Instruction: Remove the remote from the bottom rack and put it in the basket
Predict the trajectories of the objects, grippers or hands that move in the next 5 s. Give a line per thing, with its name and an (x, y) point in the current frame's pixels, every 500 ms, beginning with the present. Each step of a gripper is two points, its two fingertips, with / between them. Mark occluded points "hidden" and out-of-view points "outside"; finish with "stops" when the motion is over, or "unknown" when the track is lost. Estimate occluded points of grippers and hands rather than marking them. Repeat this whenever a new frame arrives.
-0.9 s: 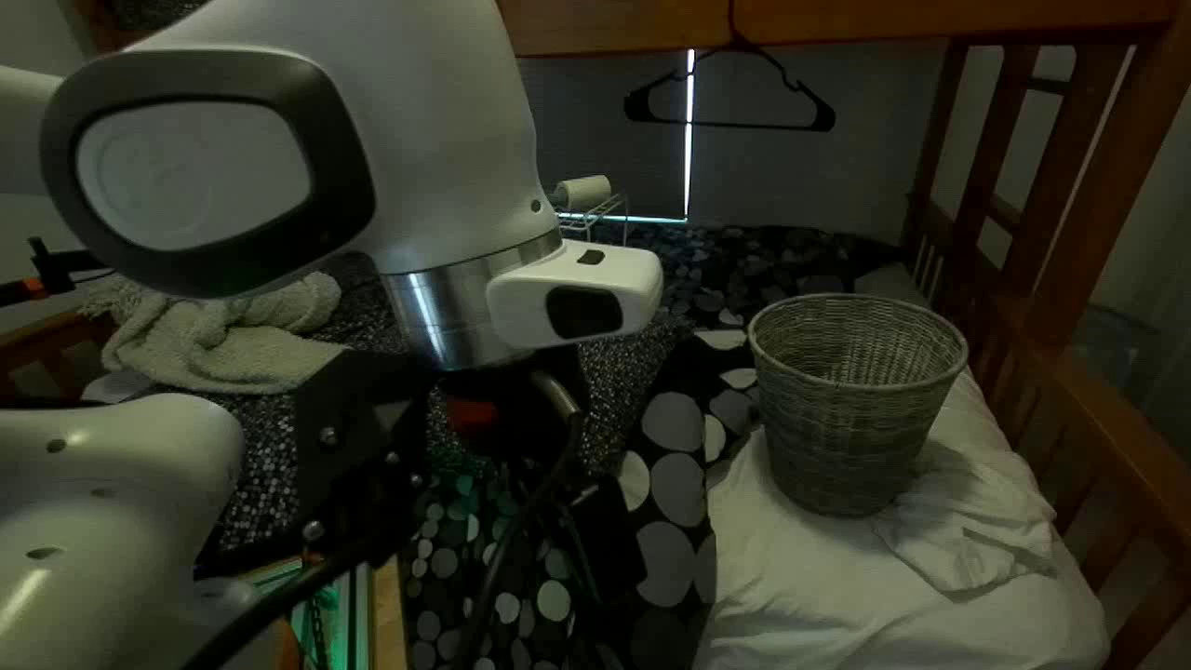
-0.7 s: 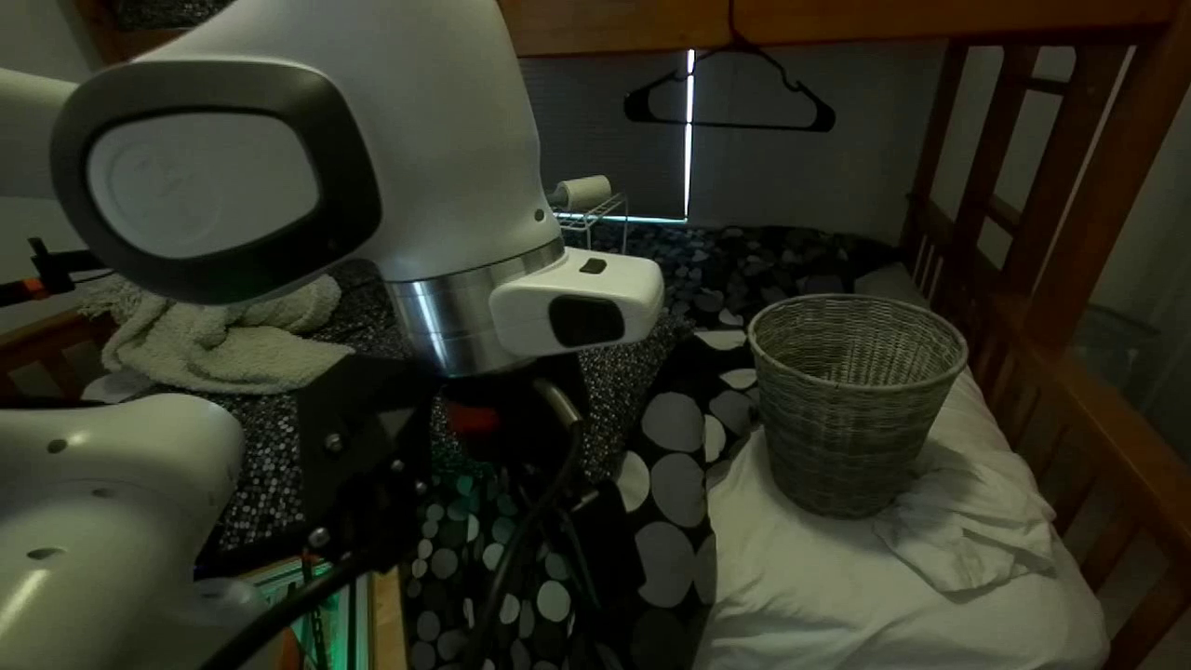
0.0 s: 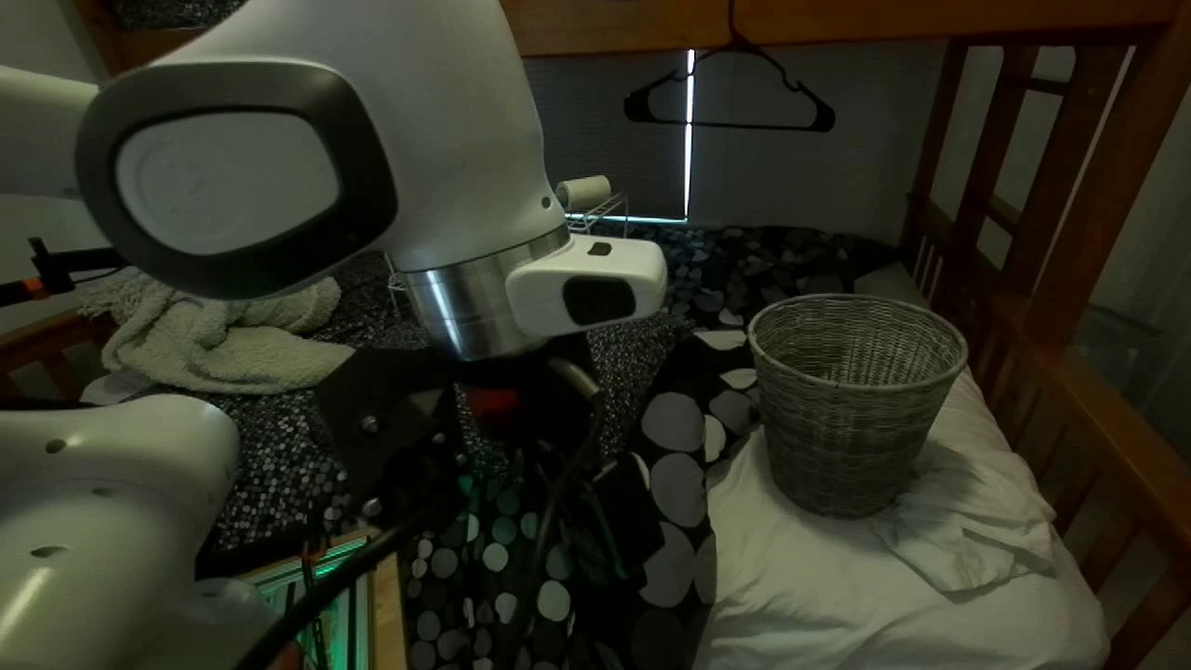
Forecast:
gripper: (633, 594)/(561, 527) (636, 387)/(573, 379) (548, 309)/(496, 315) (536, 286)/(485, 295) (545, 271)/(500, 283) (565, 281)/(524, 290) (570, 275)/(528, 283) (539, 273)/(502, 271) (551, 268)/(514, 267) (568, 284)/(533, 282) (572, 289)/(538, 286)

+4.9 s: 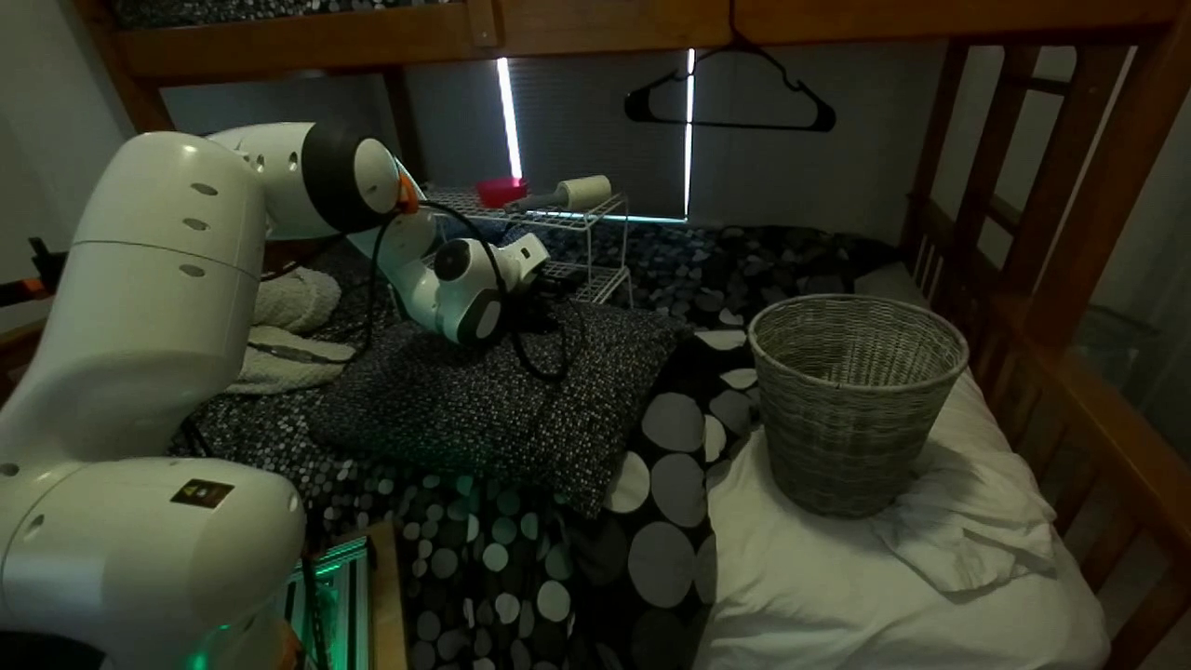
black remote control: (562, 283) (562, 283) (562, 283) (531, 273) (551, 311) (599, 297) (652, 260) (705, 224) (738, 218) (769, 223) (796, 331)
gripper: (571, 288)/(538, 285) (564, 291)/(541, 288) (558, 287)/(541, 284) (532, 266)/(512, 265) (543, 315)/(523, 317) (532, 298)/(520, 302) (539, 279)/(528, 282) (668, 241)/(655, 245) (747, 194)/(722, 198) (744, 237)/(716, 237) (793, 300)/(761, 291)

